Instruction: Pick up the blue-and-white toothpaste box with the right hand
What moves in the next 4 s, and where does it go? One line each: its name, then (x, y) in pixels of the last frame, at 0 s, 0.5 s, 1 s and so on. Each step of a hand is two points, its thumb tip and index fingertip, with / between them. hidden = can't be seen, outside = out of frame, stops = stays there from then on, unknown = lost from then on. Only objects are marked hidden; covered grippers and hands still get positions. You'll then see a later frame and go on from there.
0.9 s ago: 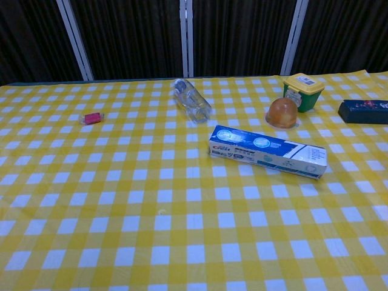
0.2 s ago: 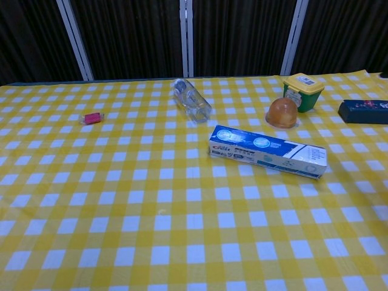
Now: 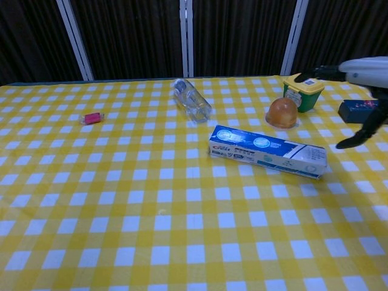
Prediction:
blue-and-white toothpaste box: (267, 152) (267, 152) (267, 152) (268, 152) (255, 112) (244, 56) (247, 26) (259, 1) (293, 84)
blue-and-white toothpaste tube: hidden hidden hidden hidden hidden (274, 108) (266, 124) (247, 153) (245, 155)
five-fingered robot hand: (337, 146)/(295, 81) (259, 164)/(231, 112) (257, 167)/(233, 120) (256, 161)/(239, 128) (244, 120)/(229, 84) (233, 56)/(232, 26) (239, 19)/(247, 4) outside (299, 98)/(271, 59)

